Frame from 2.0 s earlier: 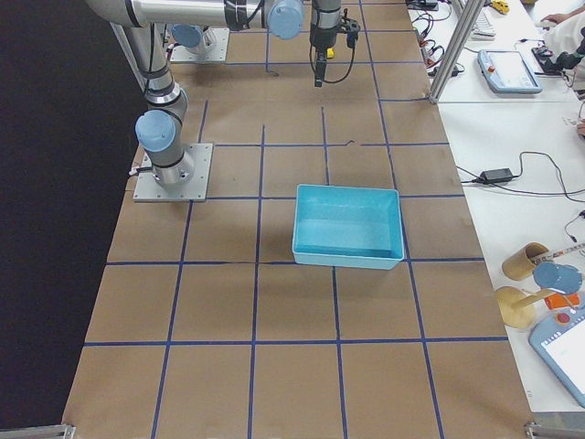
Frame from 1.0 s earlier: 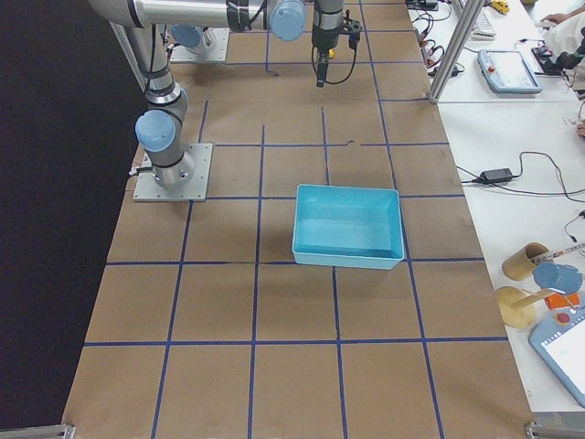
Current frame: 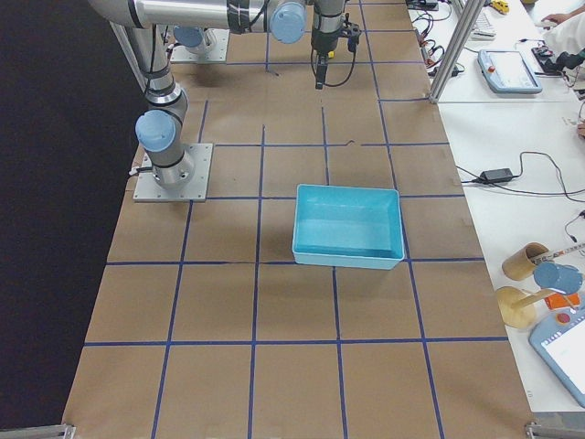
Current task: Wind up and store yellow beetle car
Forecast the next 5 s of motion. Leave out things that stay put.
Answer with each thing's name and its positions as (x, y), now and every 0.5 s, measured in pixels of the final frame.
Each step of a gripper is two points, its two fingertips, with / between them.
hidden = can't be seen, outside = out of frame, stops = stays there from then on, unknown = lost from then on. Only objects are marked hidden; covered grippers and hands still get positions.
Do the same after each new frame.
robot's left gripper: (341, 17)/(325, 23) (338, 28)/(320, 30) (335, 40)/(317, 40) (335, 45)/(319, 46) (334, 47)/(322, 48) (336, 46)/(327, 47) (340, 51)/(331, 52) stops

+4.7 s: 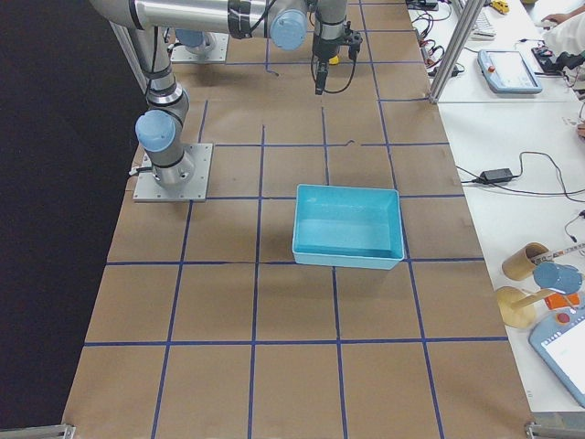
robot's left gripper: (337, 54)/(329, 54) (337, 53)/(329, 53) (338, 53)/(329, 53) (337, 50)/(329, 51) (338, 48)/(329, 49) (338, 47)/(330, 47) (338, 44)/(329, 44) (337, 42)/(329, 42) (337, 39)/(328, 39) (337, 36)/(328, 37) (336, 34)/(328, 34)

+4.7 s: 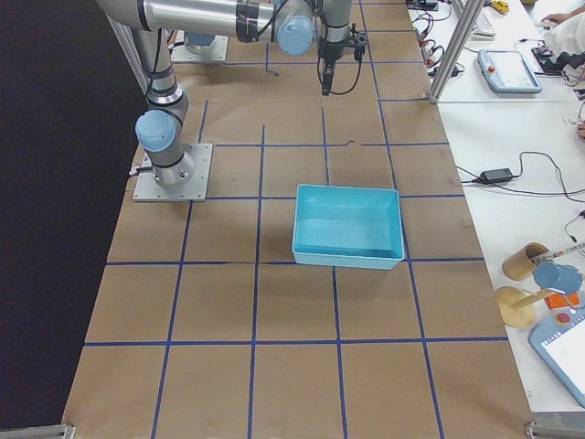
yellow toy beetle car: hidden hidden hidden (342, 67) (360, 130) (374, 168) (382, 187) stops
robot's left gripper: (336, 35)/(328, 35) (336, 33)/(328, 33) (337, 32)/(326, 33) (340, 20)/(322, 22) outside/(321, 5) outside outside stops
robot's right gripper: (327, 76)/(325, 95) (328, 76)/(326, 95) (328, 76)/(326, 95) (330, 77)/(328, 97) (330, 77)/(328, 96) (329, 78)/(327, 97) (329, 78)/(327, 97) (333, 89)/(338, 109) (350, 126)/(368, 142) (355, 154)/(380, 160) (359, 167)/(385, 165)

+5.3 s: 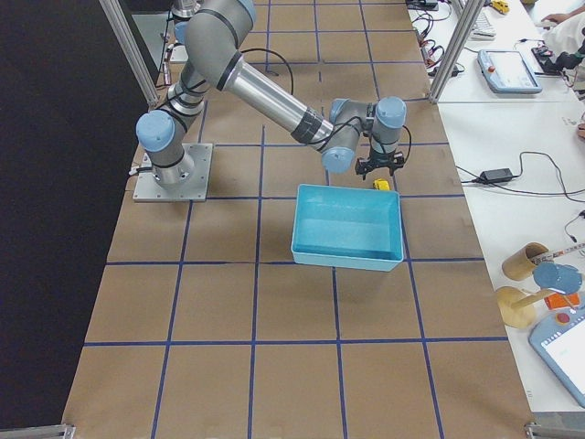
yellow toy beetle car: (382, 187) (382, 187) (384, 187) (385, 185) (383, 169) (381, 156) (371, 174) (360, 189) (346, 199) (332, 210) (329, 218)
robot's right gripper: (365, 178)/(390, 175) (370, 188)/(395, 184) (371, 192)/(395, 188) (379, 190)/(391, 189) (386, 160)/(399, 160) (379, 150)/(390, 156) (371, 166)/(377, 177) (360, 186)/(362, 198) (342, 195)/(342, 206) (330, 205)/(330, 216) (332, 216)/(332, 227)

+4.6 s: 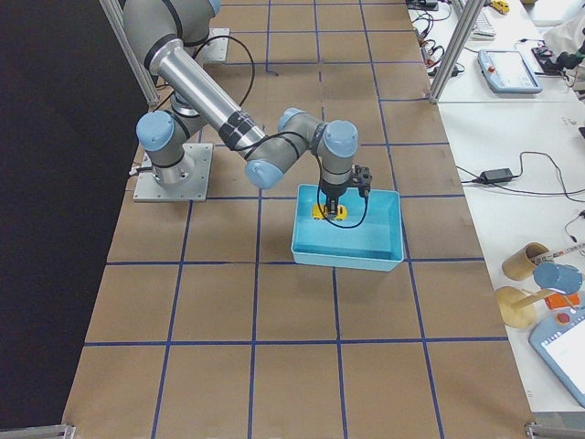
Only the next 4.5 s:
yellow toy beetle car: (329, 212) (329, 219) (330, 227) (330, 233) stops
robot's right gripper: (330, 207)/(330, 219) (332, 217)/(332, 228) (332, 218)/(332, 231) (335, 207)/(336, 231) (343, 162)/(340, 184) (338, 100)/(335, 120) (325, 76)/(324, 94) (324, 67)/(326, 85) stops

